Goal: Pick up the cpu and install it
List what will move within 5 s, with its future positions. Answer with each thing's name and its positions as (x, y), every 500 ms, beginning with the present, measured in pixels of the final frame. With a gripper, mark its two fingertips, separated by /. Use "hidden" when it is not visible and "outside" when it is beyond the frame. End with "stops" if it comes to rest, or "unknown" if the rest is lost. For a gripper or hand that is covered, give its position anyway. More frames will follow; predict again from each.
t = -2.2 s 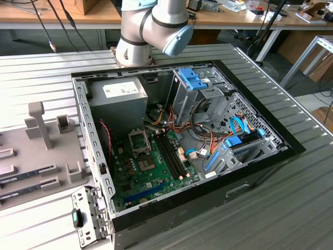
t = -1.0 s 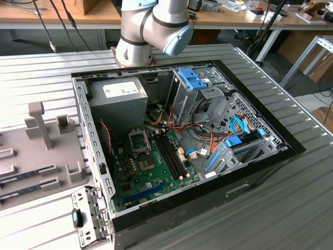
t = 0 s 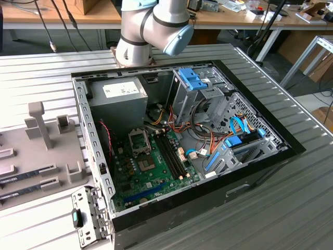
silver square CPU chip: hidden hidden hidden hidden hidden hidden hidden (2, 77) (5, 77) (9, 77) (12, 77)
gripper: outside outside outside (1, 77)/outside (4, 77)/outside (7, 77)/outside (12, 77)/outside (17, 77)/outside (20, 77)/outside (24, 77)/outside (27, 77)/outside

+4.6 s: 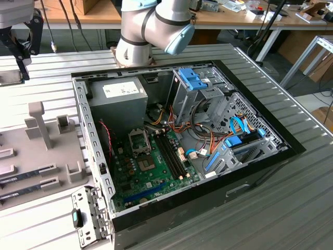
silver square CPU chip: (9, 77) (13, 77) (17, 78) (20, 78) (24, 78) (28, 78) (32, 78) (36, 77) (39, 77) (42, 77) (47, 77)
gripper: (24, 77)/outside (27, 77)/outside (31, 77)/(3, 81) (35, 77)/(8, 81) (38, 77)/(12, 81) (43, 77)/(16, 81) (46, 77)/(20, 81) (49, 77)/(24, 81) (52, 77)/(27, 81) (56, 77)/(31, 81) (59, 77)/(34, 81)

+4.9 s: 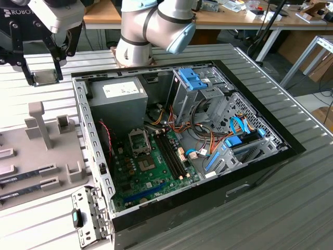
silver square CPU chip: (45, 77) (54, 79) (63, 80) (66, 81) (68, 82) (71, 83) (74, 84) (77, 85) (80, 86) (84, 86) (86, 87)
gripper: (58, 77)/(33, 81) (69, 78)/(45, 82) (74, 80)/(51, 83) (77, 80)/(54, 84) (80, 81)/(57, 85) (83, 82)/(60, 86) (86, 83)/(63, 87) (89, 84)/(66, 88) (92, 85)/(69, 89) (95, 85)/(72, 90) (97, 86)/(75, 90)

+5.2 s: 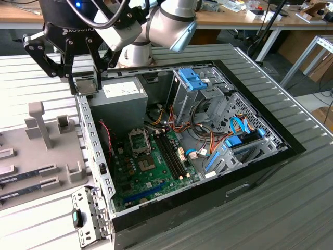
silver square CPU chip: (86, 87) (89, 88) (92, 89) (94, 90) (96, 90) (99, 91) (101, 92) (103, 93) (105, 93) (107, 93) (108, 94)
gripper: (97, 86)/(75, 90) (100, 87)/(78, 91) (102, 88)/(80, 92) (105, 88)/(83, 92) (107, 89)/(86, 93) (109, 90)/(88, 94) (111, 90)/(90, 94) (114, 91)/(93, 95) (115, 92)/(95, 96) (117, 92)/(97, 96) (119, 93)/(98, 97)

